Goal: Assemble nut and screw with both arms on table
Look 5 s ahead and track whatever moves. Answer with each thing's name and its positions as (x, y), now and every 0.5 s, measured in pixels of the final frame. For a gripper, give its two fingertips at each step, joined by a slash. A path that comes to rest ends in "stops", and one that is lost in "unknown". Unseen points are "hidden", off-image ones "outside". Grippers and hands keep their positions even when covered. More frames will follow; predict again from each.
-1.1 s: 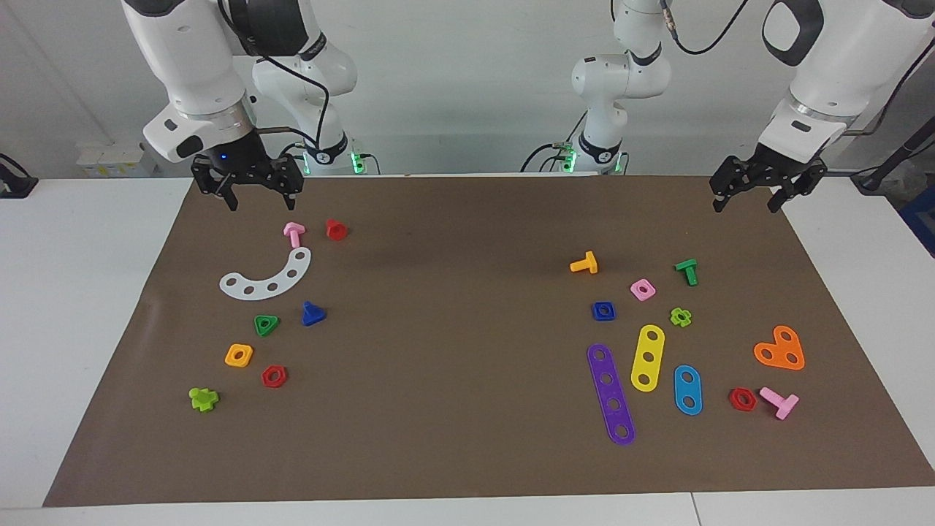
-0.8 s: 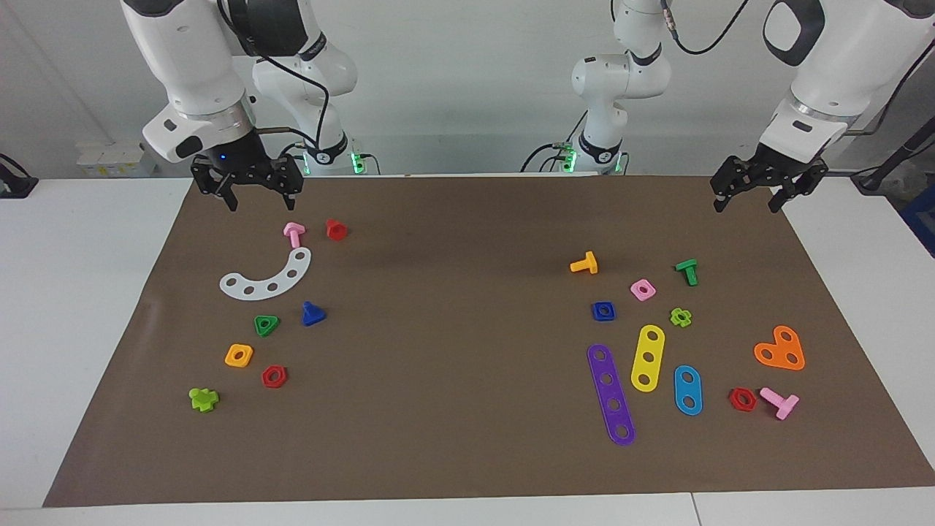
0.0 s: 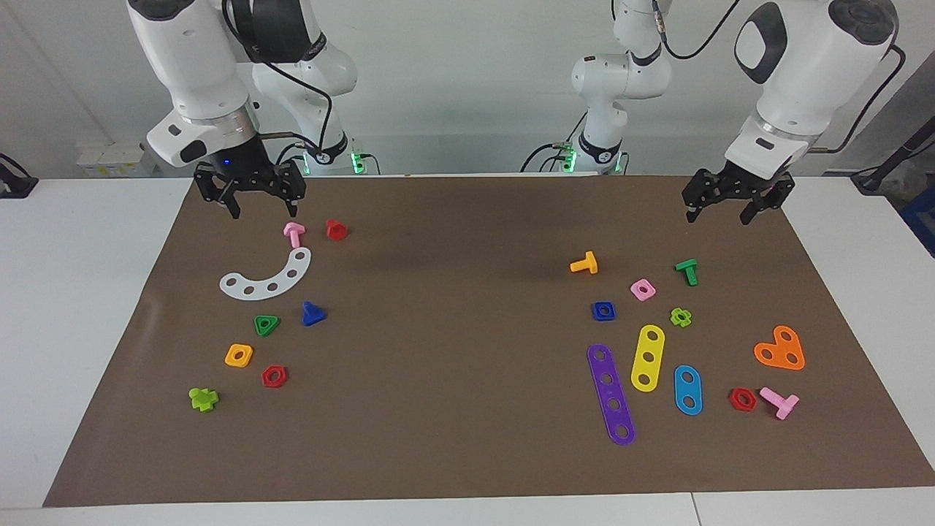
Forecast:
blue triangle-head screw: (313, 313) (313, 313) (313, 313) (313, 313) (313, 313) (313, 313) (324, 313) (386, 307) (431, 300) (446, 303) (449, 304)
blue square nut: (603, 311) (603, 311) (603, 311) (603, 311) (604, 311) (606, 311) (612, 314) (630, 319) (630, 321) (599, 319) (562, 316)
robot's left gripper: (695, 218)/(745, 219) (653, 279)/(698, 280) (615, 303)/(654, 302) (597, 315)/(630, 313) (590, 315)/(623, 315) (597, 314)/(616, 315) (601, 315)/(620, 316) (623, 322)/(644, 322) (622, 323)/(644, 323) (588, 321)/(609, 321) (551, 319)/(572, 319)
robot's right gripper: (238, 215)/(291, 213) (251, 242)/(300, 240) (263, 281)/(305, 280) (284, 309)/(319, 308) (296, 309)/(325, 307) (299, 312)/(322, 310) (315, 313)/(323, 312) (381, 306)/(390, 306) (426, 297)/(435, 297) (443, 301)/(451, 301) (438, 299)/(453, 299)

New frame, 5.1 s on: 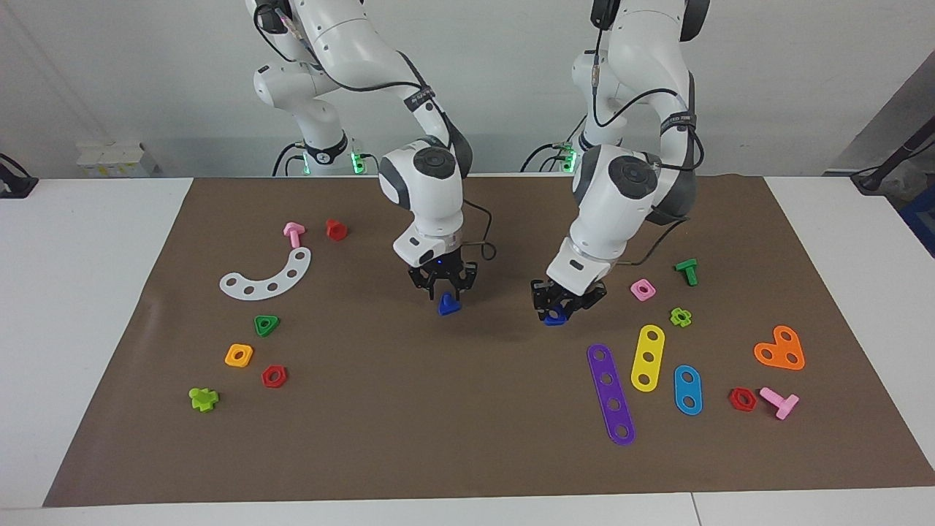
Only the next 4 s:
blue square nut: (554, 316) (504, 311) (458, 301) (449, 294) stops
robot's left gripper: (543, 318)/(564, 318) (490, 315)/(511, 315) (446, 302)/(467, 304) (438, 296)/(458, 298) (438, 295)/(457, 297) (433, 296)/(464, 299) (503, 304)/(547, 299) (688, 251)/(734, 247) (730, 200)/(777, 195)
robot's right gripper: (433, 298)/(456, 299) (376, 282)/(418, 288) (288, 255)/(332, 262) (231, 236)/(279, 241) (210, 220)/(260, 224) (214, 222)/(264, 225) stops

